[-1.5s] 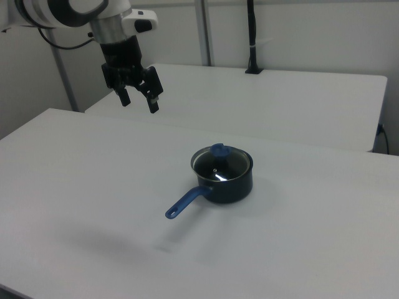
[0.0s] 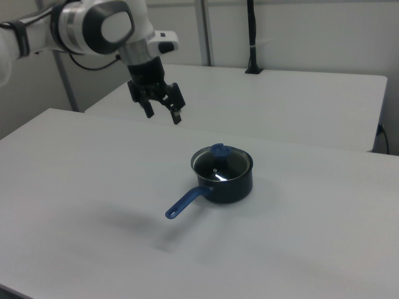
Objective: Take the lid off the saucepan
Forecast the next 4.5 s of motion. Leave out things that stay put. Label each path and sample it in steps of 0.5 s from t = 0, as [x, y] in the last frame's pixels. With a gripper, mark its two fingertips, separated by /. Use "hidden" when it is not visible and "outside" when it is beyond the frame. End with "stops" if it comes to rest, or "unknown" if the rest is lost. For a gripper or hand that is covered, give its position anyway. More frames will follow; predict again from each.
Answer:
glass lid with blue knob: [221, 162] [221, 162] [222, 160] [224, 158] [186, 137] [169, 164] [153, 195] [138, 226] [136, 229] [136, 229]
gripper: [176, 122]/[151, 116] [211, 145]/[190, 136] [227, 157]/[208, 145] [229, 158]/[217, 150] [199, 136]/[187, 129] [130, 183]/[117, 177] [140, 225]/[127, 217] [142, 223]/[121, 210] [140, 155]/[121, 143] [166, 114]/[144, 103]

